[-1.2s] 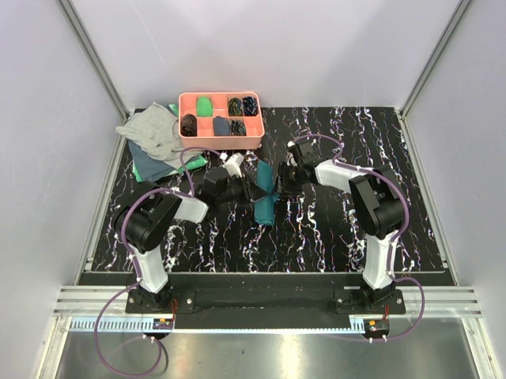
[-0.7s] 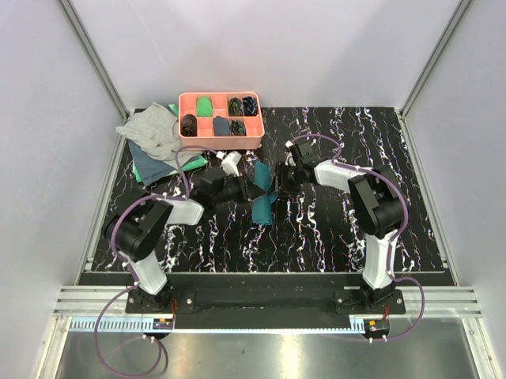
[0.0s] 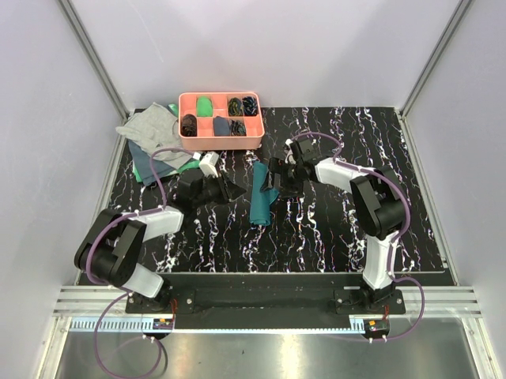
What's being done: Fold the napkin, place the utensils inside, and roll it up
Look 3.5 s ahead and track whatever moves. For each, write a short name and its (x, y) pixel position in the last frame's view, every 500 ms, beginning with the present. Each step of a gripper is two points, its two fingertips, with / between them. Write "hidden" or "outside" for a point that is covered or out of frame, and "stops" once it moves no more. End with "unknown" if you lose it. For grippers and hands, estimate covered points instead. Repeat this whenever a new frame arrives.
teal rolled napkin: (261, 194) (261, 194) (259, 194) (261, 193) (261, 195) (267, 201) stops
robot's left gripper: (243, 190)/(245, 190) (242, 191)/(245, 191) (241, 195)/(243, 194) (247, 199)/(249, 198) (256, 195)/(258, 194) (260, 194)/(261, 194) (261, 198)/(262, 197) (258, 186)/(265, 186)
robot's right gripper: (262, 191)/(281, 196) (260, 190)/(277, 195) (258, 191)/(273, 194) (265, 193)/(273, 194) (264, 195)/(267, 196) (256, 192)/(267, 194) (254, 192)/(272, 195) (272, 181)/(291, 186)

